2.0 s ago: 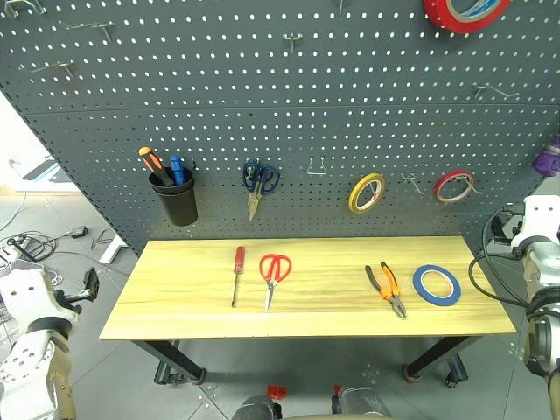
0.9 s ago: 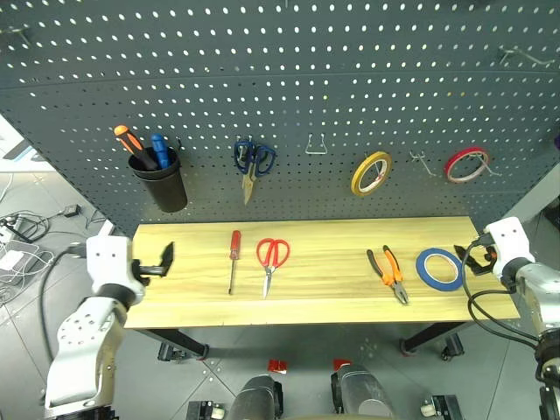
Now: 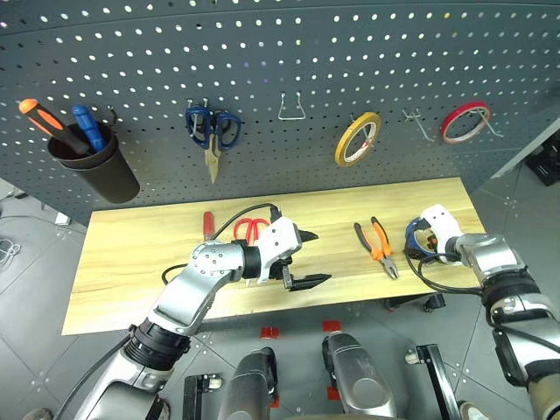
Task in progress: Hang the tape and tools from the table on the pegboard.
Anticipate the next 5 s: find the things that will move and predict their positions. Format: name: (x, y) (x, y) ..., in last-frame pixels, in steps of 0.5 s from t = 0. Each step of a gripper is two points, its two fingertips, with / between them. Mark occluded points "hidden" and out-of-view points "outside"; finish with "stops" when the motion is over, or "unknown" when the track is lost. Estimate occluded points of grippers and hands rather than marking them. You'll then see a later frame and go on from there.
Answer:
blue tape roll: (427, 238) (423, 236) (436, 200) (422, 171) (407, 142) (396, 133) (383, 129) (378, 131) (378, 130) (385, 129) (395, 128)
orange and black pliers: (377, 248) (374, 246) (372, 243) (370, 242) (368, 241) (365, 239) (362, 235) (351, 237) (322, 186) (275, 82) (252, 46)
red-handled scissors: (250, 245) (248, 246) (247, 245) (246, 245) (245, 245) (243, 246) (236, 248) (234, 249) (232, 249) (236, 247) (240, 243)
red-handled screwdriver: (208, 244) (206, 246) (204, 245) (203, 245) (202, 246) (199, 247) (192, 251) (189, 254) (189, 254) (192, 251) (197, 246)
left gripper: (319, 237)/(333, 276) (324, 239)/(335, 279) (317, 199)/(339, 234) (290, 204)/(312, 240) (264, 210)/(284, 245) (255, 213)/(274, 247) (258, 215)/(277, 249) (256, 217)/(277, 249) (229, 210)/(258, 235) (206, 190)/(245, 209) (213, 173)/(252, 192)
right gripper: (408, 251)/(431, 240) (414, 249)/(423, 241) (421, 224)/(430, 220) (392, 231)/(408, 226) (363, 239)/(387, 232) (352, 241)/(375, 235) (356, 241)/(372, 237) (347, 245)/(360, 241) (321, 207)/(334, 202) (276, 119)/(290, 112) (253, 82)/(267, 76)

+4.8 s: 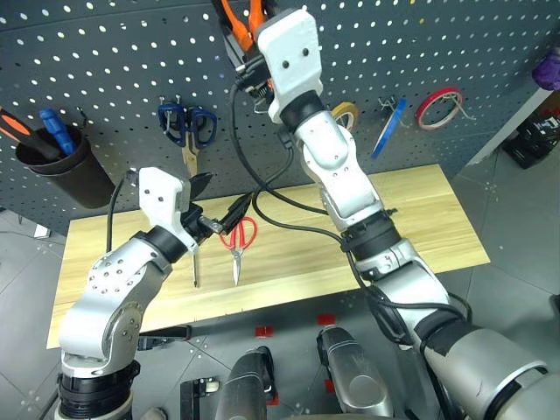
blue tape roll: (389, 128) (403, 128) stops
orange and black pliers: (248, 33) (257, 65) (283, 84) (284, 84) (284, 85) (284, 85) (286, 87) (284, 87) (281, 87) (286, 87) (286, 90)
red-handled scissors: (237, 245) (244, 241) (245, 240) (245, 240) (245, 240) (246, 240) (249, 241) (249, 246) stops
red-handled screwdriver: (194, 249) (200, 243) (202, 241) (202, 241) (202, 240) (203, 240) (204, 241) (203, 242) (202, 242) (205, 242) (206, 243)
left gripper: (213, 173)/(252, 192) (213, 173)/(252, 191) (207, 178)/(248, 193) (217, 216)/(253, 223) (227, 253)/(258, 253) (236, 251)/(250, 250) (236, 252)/(244, 251) (237, 256)/(247, 258) (231, 268)/(242, 269) (236, 260)/(246, 264) (237, 259)/(246, 263)
right gripper: (248, 68)/(263, 61) (262, 103)/(275, 97) (278, 115)/(292, 112) (266, 194)/(281, 172) (255, 273)/(270, 232) (258, 270)/(273, 229) (262, 258)/(279, 219) (264, 254)/(281, 215) (264, 256)/(282, 217) (258, 266)/(278, 230) (257, 264)/(279, 234)

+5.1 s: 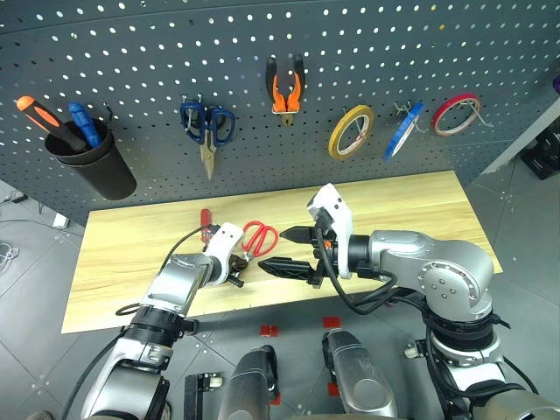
orange and black pliers: (285, 90) (278, 87) (283, 85) (284, 85) (282, 86) (280, 86) (281, 86) (285, 82) (282, 79) (276, 81) (281, 88)
red-handled scissors: (252, 248) (240, 244) (208, 219) (202, 173) (201, 155) (200, 150) (200, 145) (198, 140) (196, 136) (190, 140) (198, 144)
red-handled screwdriver: (207, 243) (200, 243) (201, 243) (202, 242) (201, 243) (200, 243) (200, 243) (200, 239) (195, 239) (177, 239) (109, 146)
left gripper: (237, 260)/(245, 263) (229, 260)/(237, 263) (199, 237)/(208, 239) (192, 195)/(201, 197) (191, 178)/(201, 180) (191, 174)/(209, 179) (170, 211)/(206, 213) (173, 228)/(202, 227) (185, 223)/(198, 223) (173, 218)/(188, 221) (96, 120)/(122, 125)
right gripper: (257, 263)/(279, 234) (271, 255)/(288, 213) (270, 253)/(284, 202) (265, 223)/(286, 171) (262, 215)/(285, 164) (258, 209)/(281, 159) (264, 216)/(290, 175) (244, 233)/(268, 195) (239, 241)/(260, 200) (239, 245)/(254, 196) (234, 226)/(247, 173)

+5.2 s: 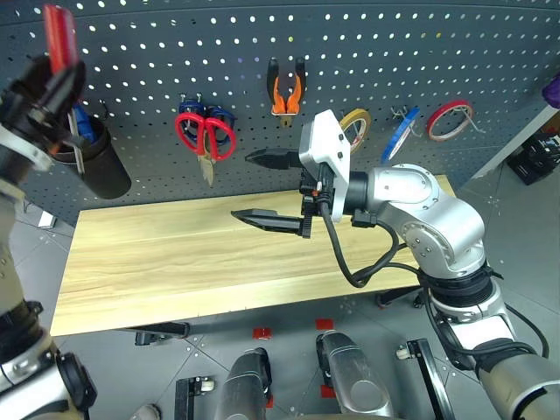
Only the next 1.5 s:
blue tape roll: (400, 135) (392, 134) (383, 133) (381, 134)
orange and black pliers: (286, 92) (276, 93) (267, 95) (265, 95)
red-handled scissors: (206, 145) (192, 145) (185, 148) (185, 148)
red-handled screwdriver: (68, 85) (25, 69) (35, 112) (49, 165)
left gripper: (48, 56)/(81, 61) (12, 36)/(30, 30) (8, 57)/(26, 42) (0, 57)/(18, 32)
right gripper: (231, 213)/(244, 158) (219, 208)/(236, 154) stops

